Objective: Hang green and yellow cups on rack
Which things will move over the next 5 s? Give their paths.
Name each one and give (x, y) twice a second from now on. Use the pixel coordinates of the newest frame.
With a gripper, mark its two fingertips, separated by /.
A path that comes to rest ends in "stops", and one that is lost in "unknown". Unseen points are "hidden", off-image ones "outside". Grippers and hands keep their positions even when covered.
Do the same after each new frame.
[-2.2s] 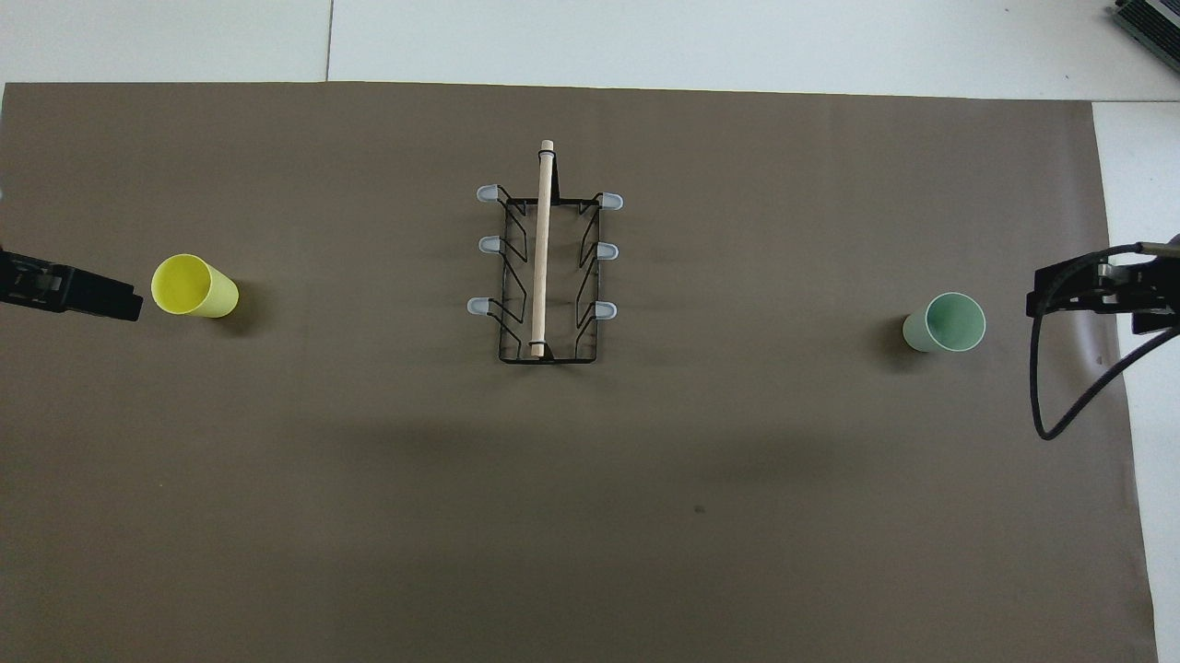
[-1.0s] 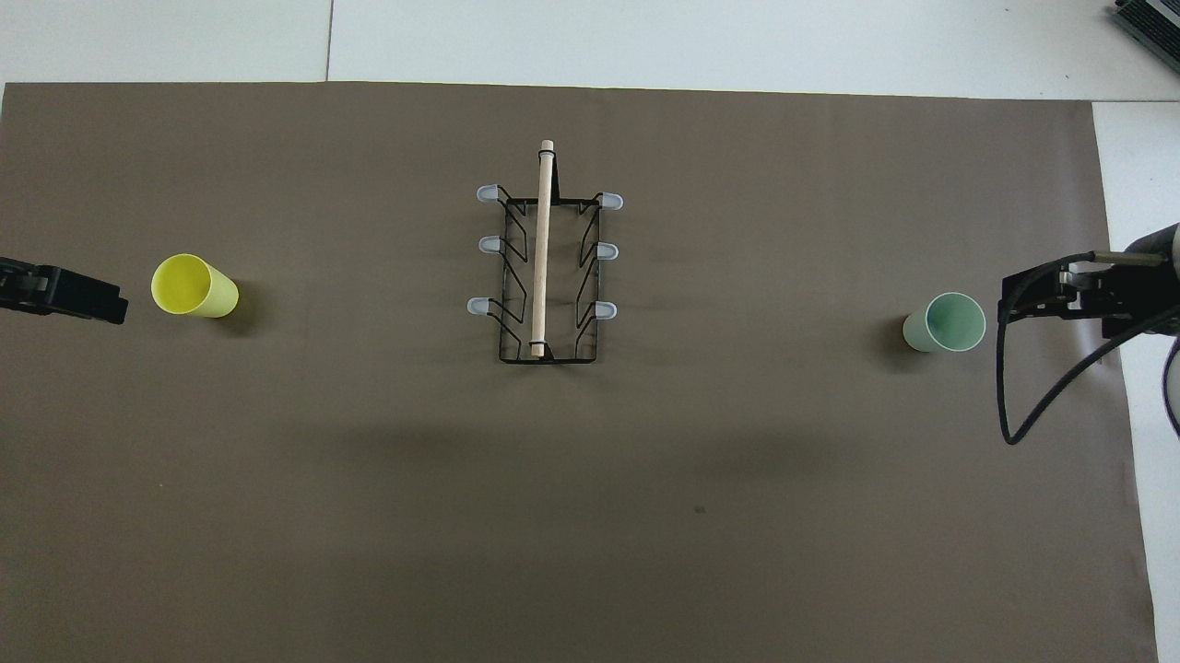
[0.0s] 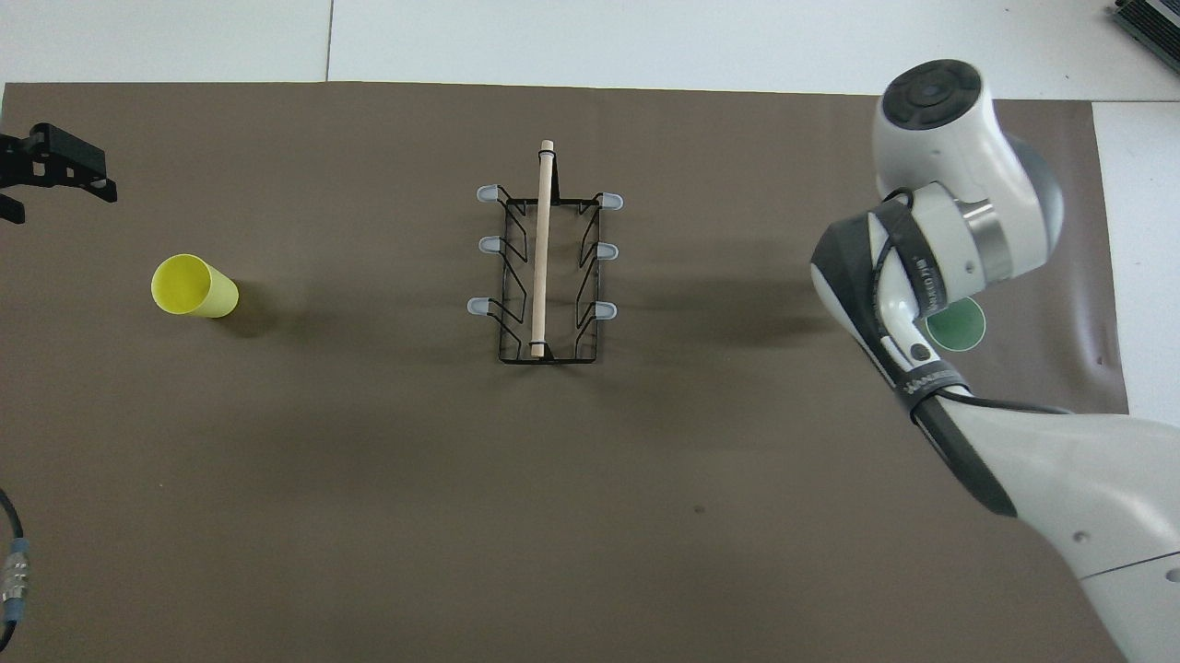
yellow cup: (194, 287) (194, 287) (194, 287) (194, 287) (195, 287) (201, 284) (206, 282) (206, 282) (206, 282) (215, 278) (245, 266)
pale green cup: (946, 324) (946, 324) (946, 324) (946, 324) (947, 324) (950, 324) (955, 324) (966, 326) hidden (885, 279) (817, 245)
robot's left gripper: (103, 191)/(17, 212) (117, 195)/(58, 249) (113, 200)/(101, 268) (137, 251)/(142, 315) (161, 272)/(177, 333) (187, 263)/(208, 322) (194, 256)/(216, 314) (155, 258)/(178, 318) (184, 261)/(211, 316) (206, 260)/(235, 314) (230, 246)/(260, 301)
robot's right gripper: (958, 234)/(902, 282) (920, 248)/(906, 312) (911, 267)/(911, 331) (914, 282)/(923, 346) (920, 290)/(932, 353) (929, 298)/(942, 361) (944, 297)/(955, 345) (959, 293)/(959, 340) (951, 273)/(934, 321) (876, 262)/(846, 305) (827, 233)/(790, 274)

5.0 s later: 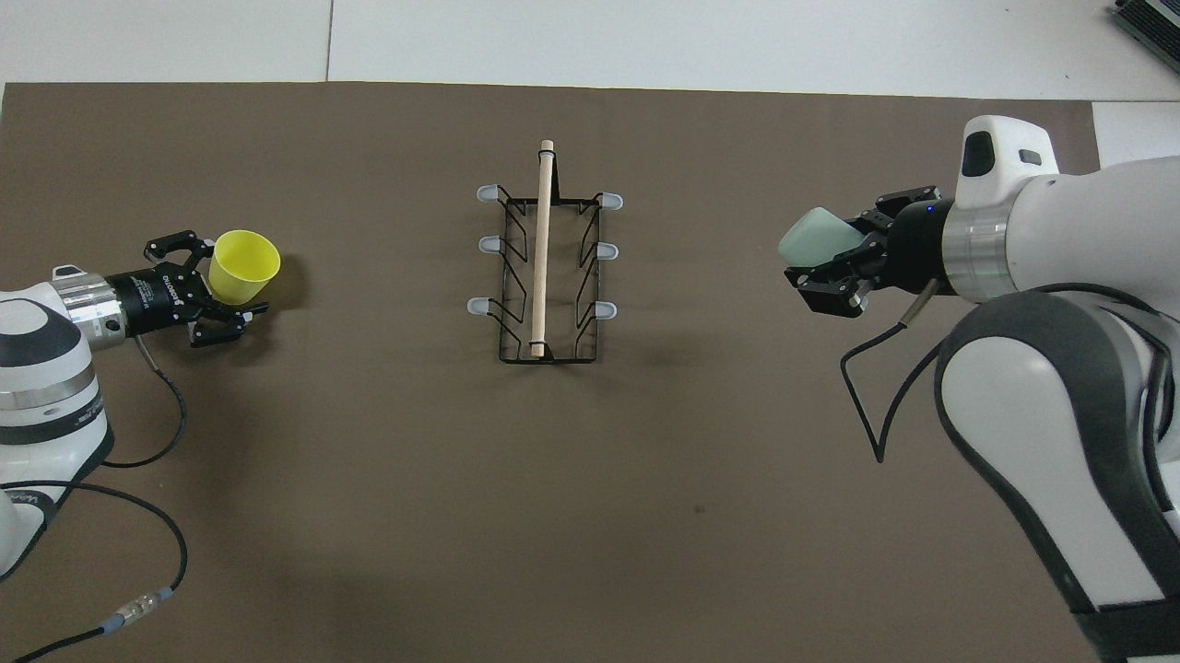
yellow cup: (242, 267) (275, 256) (259, 234) (244, 230) (291, 249) (381, 266) (456, 297) (487, 327) (495, 333) (498, 331) (496, 320)
pale green cup: (822, 247) (770, 224) (700, 246) (673, 279) (635, 291) (627, 294) (617, 295) (605, 298) (605, 300) (600, 302) (590, 305)
robot's left gripper: (230, 247)/(260, 301) (258, 246)/(278, 283) (231, 222)/(255, 262) (215, 209)/(229, 260) (270, 213)/(258, 264) (362, 220)/(332, 263) (453, 255)/(415, 292) (472, 284)/(432, 318) (483, 293)/(445, 327) (489, 297)/(450, 330) (502, 288)/(446, 339)
robot's right gripper: (834, 235)/(796, 276) (769, 208)/(736, 248) (696, 219)/(658, 257) (666, 256)/(629, 295) (632, 263)/(596, 301) (627, 262)/(590, 304) (620, 258)/(583, 299) (606, 266)/(570, 307) (607, 269)/(571, 310) (604, 271)/(568, 312) (592, 271)/(557, 312)

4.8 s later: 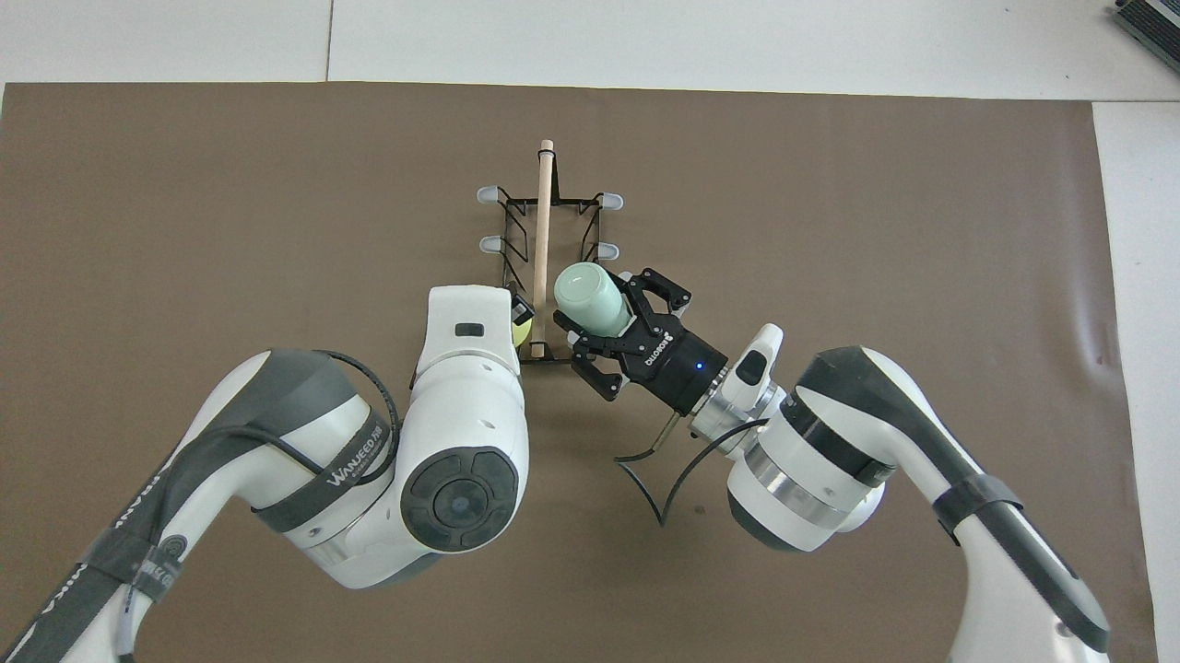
robot's left gripper: (501, 292)/(448, 340) (485, 267)/(429, 322) (415, 250)/(340, 292) (277, 254)/(182, 269) (167, 278)/(65, 268) (118, 298)/(13, 283) (132, 310)/(28, 293) (135, 312)/(32, 294) stops
robot's right gripper: (592, 271)/(556, 312) (588, 275)/(554, 316) (596, 276)/(557, 323) (610, 263)/(563, 318) (662, 242)/(606, 298) (776, 197)/(719, 262) (874, 180)/(823, 250) (924, 194)/(875, 262) (1010, 215)/(950, 278) (1077, 274)/(986, 300) (1128, 329)/(1031, 317)

